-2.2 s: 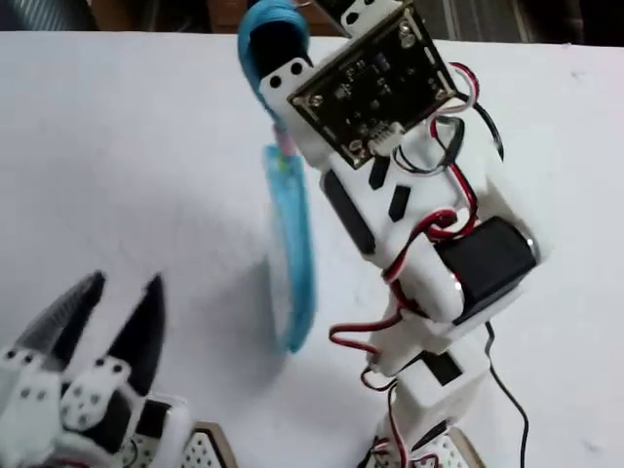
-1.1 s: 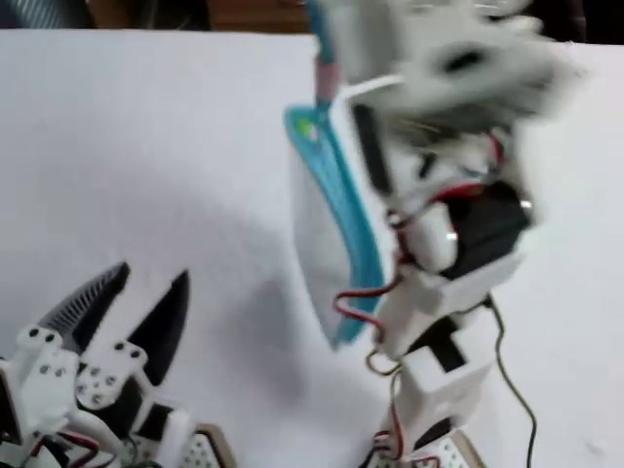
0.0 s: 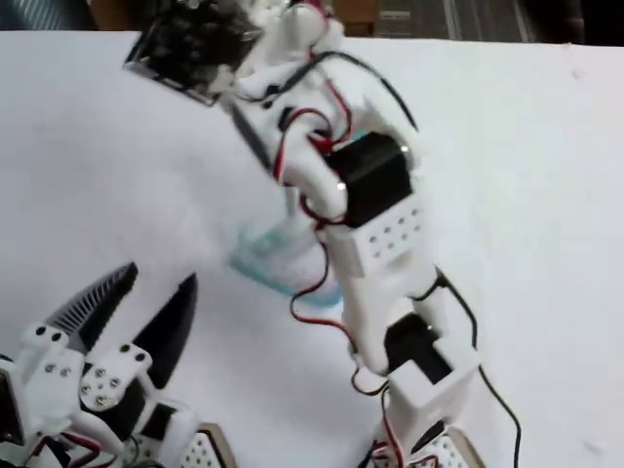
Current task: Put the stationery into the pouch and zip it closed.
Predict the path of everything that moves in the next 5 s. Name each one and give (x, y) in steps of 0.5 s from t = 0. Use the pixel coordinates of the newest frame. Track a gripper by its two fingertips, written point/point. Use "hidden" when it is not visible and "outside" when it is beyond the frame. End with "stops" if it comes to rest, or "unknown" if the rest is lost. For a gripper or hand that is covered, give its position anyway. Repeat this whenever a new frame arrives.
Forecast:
clear pouch with blue trim: (307, 216) (232, 214) (248, 210) (263, 205) (215, 161) (253, 188) (239, 177) (230, 170) (267, 140) (317, 166) (303, 169)
left gripper: (135, 262)/(194, 272) (146, 265)/(206, 280) (186, 249)/(242, 267) (226, 232)/(279, 254) (214, 207)/(269, 220) (132, 219)/(193, 216) (81, 234)/(142, 220) (84, 229)/(145, 215) (100, 202)/(156, 189) (111, 188)/(164, 175) (185, 206)/(237, 214)

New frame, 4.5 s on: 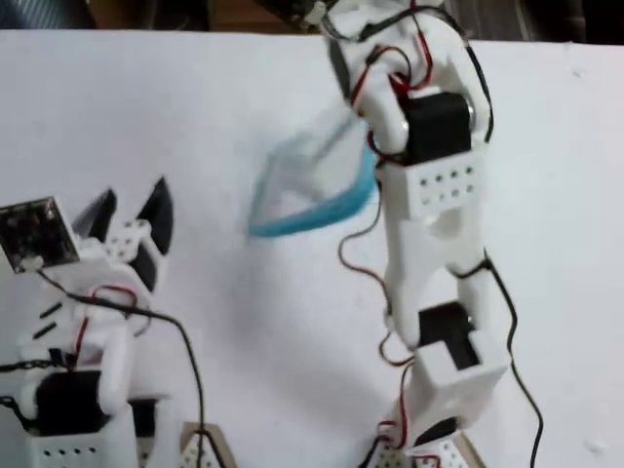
clear pouch with blue trim: (317, 166) (303, 169) (295, 171) (297, 173) (300, 173) (299, 176) (281, 186) (264, 196) (266, 205) (329, 208) (328, 209)
left gripper: (111, 188)/(164, 175) (185, 206)/(237, 214) (246, 210)/(296, 232) (277, 193)/(321, 216) (293, 182)/(322, 199) (296, 182)/(314, 194) (249, 223)/(262, 232) (202, 265)/(211, 271) (162, 300)/(168, 302) (153, 295)/(159, 297) (153, 253)/(159, 254)
right gripper: outside outside outside outside outside outside outside outside (381, 21)/(392, 18) (377, 41)/(388, 38) (380, 103)/(395, 99)

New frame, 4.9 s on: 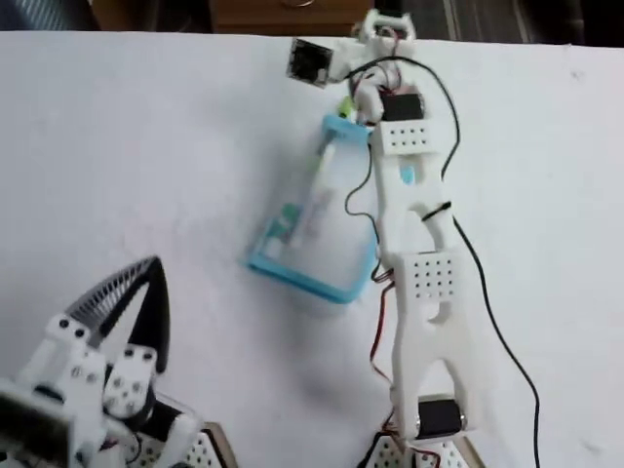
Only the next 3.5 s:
left gripper: (153, 256)/(160, 258) (150, 237)/(157, 239) (148, 217)/(154, 219) (148, 208)/(153, 209) (153, 224)/(159, 225) (159, 246)/(165, 247) (161, 257)/(167, 258) (161, 257)/(167, 258)
right gripper: (377, 96)/(391, 92) (389, 135)/(412, 128) (400, 174)/(432, 164) (405, 214)/(444, 191) (397, 242)/(441, 218) (387, 269)/(428, 251) (383, 287)/(419, 267) (382, 291)/(418, 270)

